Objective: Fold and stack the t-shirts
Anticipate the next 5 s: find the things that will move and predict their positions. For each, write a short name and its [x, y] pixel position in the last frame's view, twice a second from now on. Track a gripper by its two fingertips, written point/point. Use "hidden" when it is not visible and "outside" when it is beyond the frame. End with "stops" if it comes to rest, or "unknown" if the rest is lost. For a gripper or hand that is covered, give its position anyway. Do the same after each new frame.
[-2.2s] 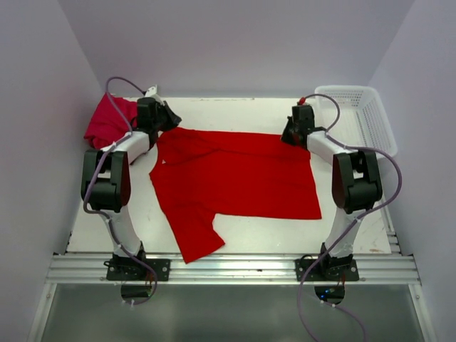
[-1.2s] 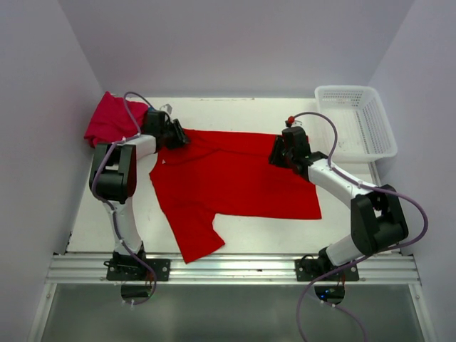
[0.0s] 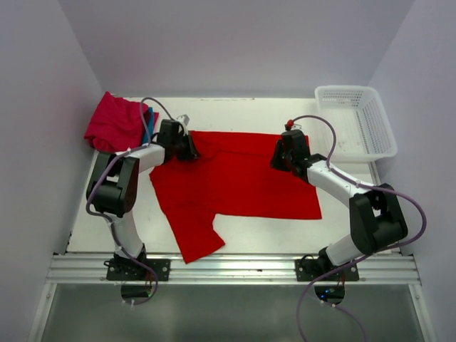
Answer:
robot's left gripper: [200, 156]/[201, 156] [208, 166]/[209, 166] [193, 166]/[212, 164] [187, 179]/[187, 179] [182, 176]/[182, 176] [183, 172]/[183, 172] [184, 169]/[184, 169] [181, 174]/[181, 174] [168, 182]/[168, 182] [174, 157]/[174, 157] [180, 154]/[180, 154]
robot's right gripper: [271, 162]/[276, 163] [272, 164]/[276, 165] [271, 166]/[276, 167] [272, 167]/[276, 167] [272, 167]/[276, 168] [272, 168]/[276, 168] [273, 168]/[276, 168] [274, 169]/[277, 170] [274, 169]/[277, 169] [273, 152]/[273, 152] [285, 147]/[285, 147]

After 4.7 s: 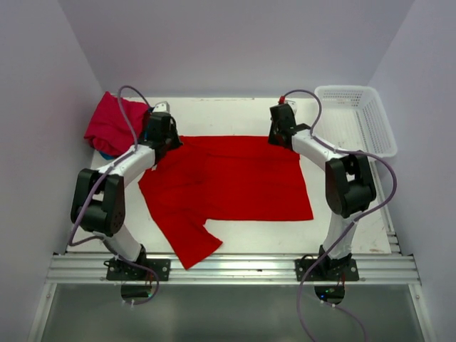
red t-shirt: [219, 186] [219, 186] [221, 178] [225, 165] [228, 161] stops
robot's left gripper: [179, 141]/[179, 141] [179, 154]/[179, 154] [186, 144]/[186, 144] [196, 128]/[196, 128] [193, 128]/[193, 128] [188, 118]/[188, 118] [172, 137]/[188, 133] [177, 200]/[197, 197] [168, 232]/[186, 230] [179, 232]/[184, 231] [171, 231]/[180, 230]
robot's right gripper: [275, 140]/[275, 140] [287, 149]/[287, 149] [287, 143]/[287, 143] [293, 134]/[293, 134] [303, 133]/[303, 133] [302, 130]/[302, 130] [289, 116]/[309, 122] [284, 160]/[305, 164] [284, 171]/[304, 175] stops

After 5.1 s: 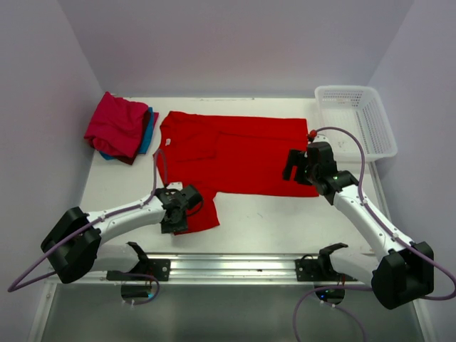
red t-shirt: [228, 160] [228, 160] [230, 159] [231, 158] [231, 158] [231, 158] [231, 158] [232, 154] [234, 148] [234, 145] [234, 142]
robot's left gripper: [171, 231]/[180, 230] [181, 233]/[181, 233] [187, 221]/[187, 221] [193, 204]/[193, 204] [191, 206]/[191, 206] [192, 207]/[192, 207] [189, 205]/[189, 205] [178, 174]/[178, 174] [176, 145]/[176, 145] [171, 134]/[171, 134] [160, 128]/[160, 128]
robot's right gripper: [284, 172]/[304, 176] [287, 171]/[305, 175] [292, 180]/[314, 186] [310, 191]/[329, 203] [313, 191]/[325, 201] [316, 191]/[319, 194] [319, 191]/[319, 191] [317, 176]/[317, 176] [313, 162]/[313, 162] [318, 150]/[318, 150] [317, 149]/[317, 149]

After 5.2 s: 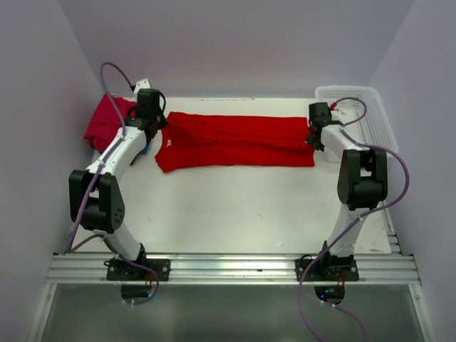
red t-shirt: [234, 141] [234, 140] [234, 140] [234, 140] [234, 140] [234, 140] [234, 141] [236, 147] [236, 159] [232, 171] [229, 177]
robot's left gripper: [159, 121]/[159, 121] [161, 123]/[161, 123] [161, 123]/[161, 123] [150, 127]/[171, 118] [170, 128]/[173, 127] [189, 155]/[189, 155] [190, 158]/[190, 158] [186, 142]/[186, 142] [184, 130]/[184, 130] [194, 123]/[194, 123] [205, 118]/[205, 118]
robot's right gripper: [316, 146]/[316, 146] [314, 137]/[314, 137] [310, 137]/[310, 137] [296, 126]/[312, 136] [313, 117]/[313, 117] [289, 145]/[289, 145] [285, 154]/[285, 154] [276, 178]/[276, 178] [265, 211]/[265, 211] [234, 229]/[234, 229] [208, 236]/[208, 236]

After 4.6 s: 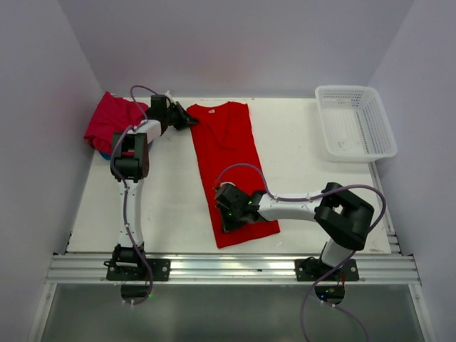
robot's left gripper: [198, 121]/[198, 121] [206, 117]/[206, 117] [200, 104]/[202, 101] [168, 89]/[182, 85] [187, 150]/[203, 147] [189, 168]/[204, 166] [189, 171]/[204, 168] [190, 173]/[205, 171] stops
robot's right gripper: [223, 232]/[223, 232] [206, 237]/[206, 237] [202, 228]/[204, 227] [205, 125]/[227, 120] [222, 124]/[237, 122] [207, 132]/[215, 130] [210, 135]/[216, 133] [214, 130]/[221, 127] [219, 126]/[223, 125] stops

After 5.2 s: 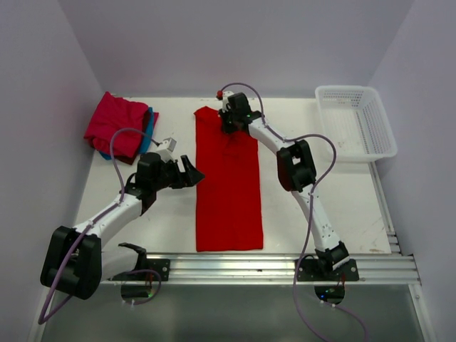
robot's left gripper: [190, 178]/[205, 175] [190, 178]/[204, 175] [190, 178]/[204, 175] [190, 178]/[205, 176] [190, 178]/[205, 176] [190, 180]/[205, 177] [190, 180]/[205, 178] [192, 177]/[205, 175] [219, 124]/[219, 124] [218, 142]/[218, 142] [214, 141]/[214, 141]
robot's right gripper: [222, 129]/[222, 129] [225, 131]/[225, 131] [232, 128]/[232, 128] [242, 142]/[242, 142] [246, 144]/[259, 142] [240, 139]/[240, 139] [233, 124]/[233, 124] [241, 138]/[241, 138] [241, 139]/[241, 139] [242, 140]/[242, 140] [263, 135]/[263, 135]

